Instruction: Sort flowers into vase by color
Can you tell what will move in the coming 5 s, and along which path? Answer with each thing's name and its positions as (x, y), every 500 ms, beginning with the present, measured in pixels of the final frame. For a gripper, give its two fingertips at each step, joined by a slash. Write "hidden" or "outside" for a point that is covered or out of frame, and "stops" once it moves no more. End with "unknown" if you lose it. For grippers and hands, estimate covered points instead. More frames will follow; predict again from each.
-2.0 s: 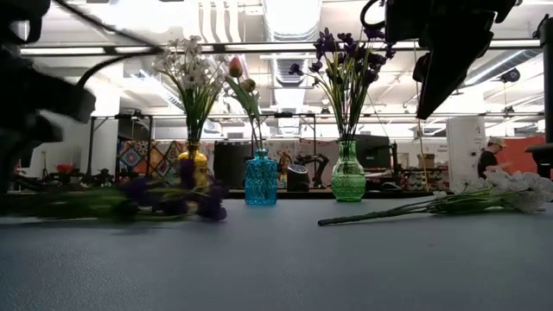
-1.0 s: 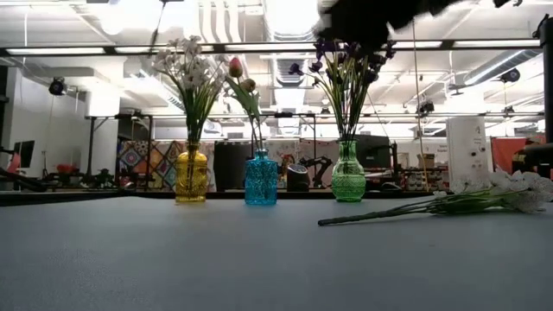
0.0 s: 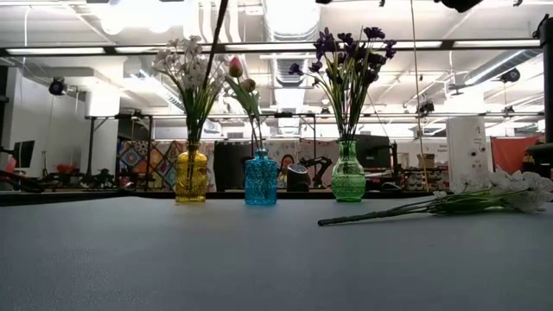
purple flower bunch: (221, 17) (236, 19) (236, 19) (274, 20) (313, 21) (344, 23) (344, 33) (344, 41) (344, 46) stops
robot's left gripper: outside outside outside (212, 25)/(213, 18) (175, 53)/(174, 46) stops
robot's right gripper: outside outside outside outside (336, 33)/(336, 33) (335, 28)/(335, 28) (336, 43)/(336, 43) (331, 49)/(331, 49) (328, 55)/(329, 55) (330, 59)/(330, 59) (331, 63)/(332, 63)

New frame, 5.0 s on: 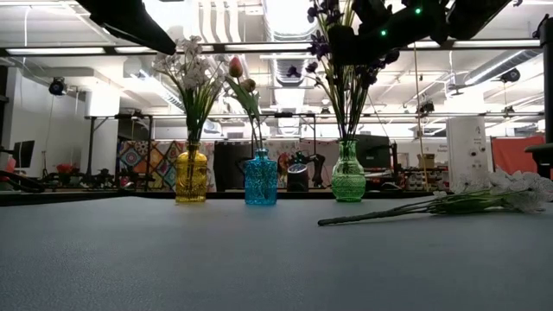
purple flower bunch: (344, 50) (344, 52) (345, 56) (346, 59) (347, 62) (349, 65) (353, 64) (353, 66) (354, 68) (355, 70) (355, 75)
robot's right gripper: (331, 63)/(332, 63) (333, 70)/(334, 70) (337, 81)/(337, 81) (338, 86)/(339, 86) (340, 92)/(341, 92) (339, 94)/(344, 94) (339, 77)/(349, 78) (343, 79)/(345, 80) (345, 82)/(345, 82) (344, 82)/(345, 82) (348, 92)/(349, 92)

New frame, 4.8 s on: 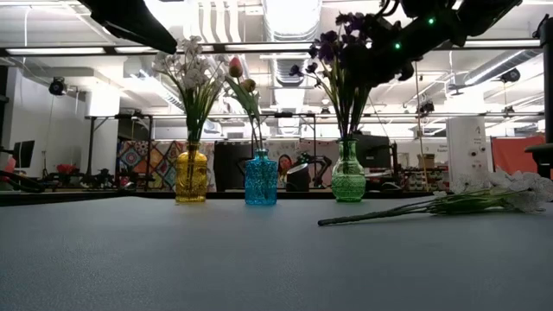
white flower bunch: (473, 199) (473, 199) (473, 199) (473, 199) (473, 199) (473, 199) (473, 199) (472, 199) (471, 199) (432, 160) (355, 75)
robot's left gripper: (176, 51)/(176, 47) (176, 51)/(176, 47) (176, 51)/(176, 47) (179, 54)/(180, 50) (225, 45)/(226, 38) (291, 70)/(301, 66) (380, 146)/(400, 152) (385, 205)/(404, 215) (386, 216)/(387, 216) (333, 178)/(333, 178) (241, 75)/(241, 75)
robot's right gripper: (346, 87)/(347, 87) (349, 93)/(349, 93) (344, 88)/(352, 87) (352, 75)/(362, 75) (384, 69)/(393, 72) (418, 61)/(423, 67) (424, 38)/(426, 52) (422, 44)/(425, 57) (421, 45)/(423, 57) (418, 40)/(420, 51) (422, 12)/(424, 23)

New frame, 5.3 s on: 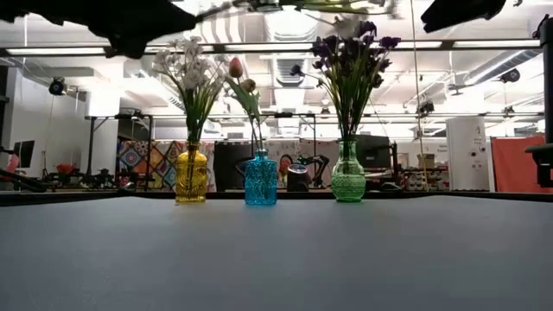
white flower bunch: (298, 5) hidden hidden hidden (192, 35) (232, 19) (282, 19) (243, 22) (222, 28) (220, 37) (220, 39)
robot's left gripper: (194, 23)/(194, 23) outside outside outside (217, 12)/(218, 9) (206, 30)/(216, 11) outside (166, 12)/outside (131, 49)/(134, 51) (133, 50)/(138, 49) (135, 46)/(140, 47)
robot's right gripper: (422, 18)/(423, 28) outside outside outside outside outside outside outside (219, 33)/(219, 34) (214, 47)/(214, 47) (211, 51)/(212, 51)

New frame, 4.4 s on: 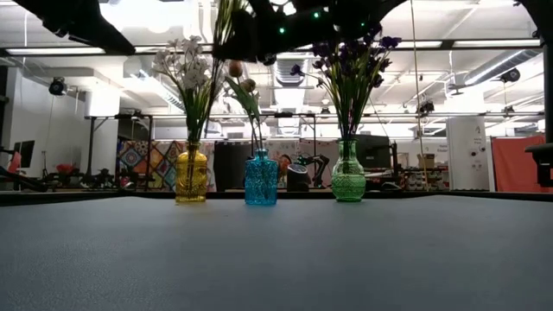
white flower bunch: (220, 36) (220, 38) (220, 41) (216, 41) (200, 50) (198, 48) (199, 47) (200, 49) (201, 54) (203, 59) (204, 64)
robot's right gripper: (214, 50)/(214, 51) (211, 48)/(212, 48) (212, 56)/(212, 56) (208, 50)/(209, 50) (193, 64)/(194, 64) (192, 62)/(193, 63) (194, 58)/(195, 58) (192, 60)/(192, 60) (193, 67)/(194, 68) (197, 77)/(198, 78) (198, 86)/(198, 87)

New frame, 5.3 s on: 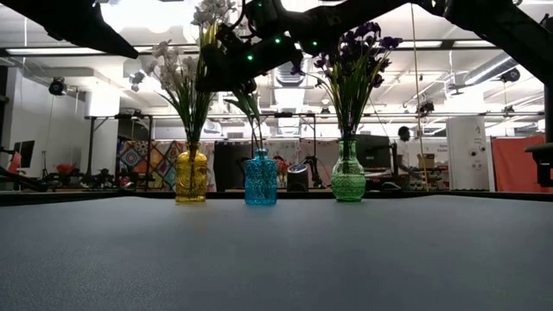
white flower bunch: (205, 67) (205, 67) (205, 67) (205, 67) (203, 70) (200, 76) (198, 77) (197, 77) (196, 78) (194, 82) (192, 86)
robot's right gripper: (197, 86)/(198, 86) (194, 87)/(201, 89) (197, 75)/(205, 78) (200, 76)/(200, 76) (197, 79)/(198, 79) (193, 93)/(194, 93) (192, 94)/(196, 95) (195, 91)/(202, 93) (196, 86)/(197, 86) (193, 93)/(194, 93) (192, 105)/(192, 105)

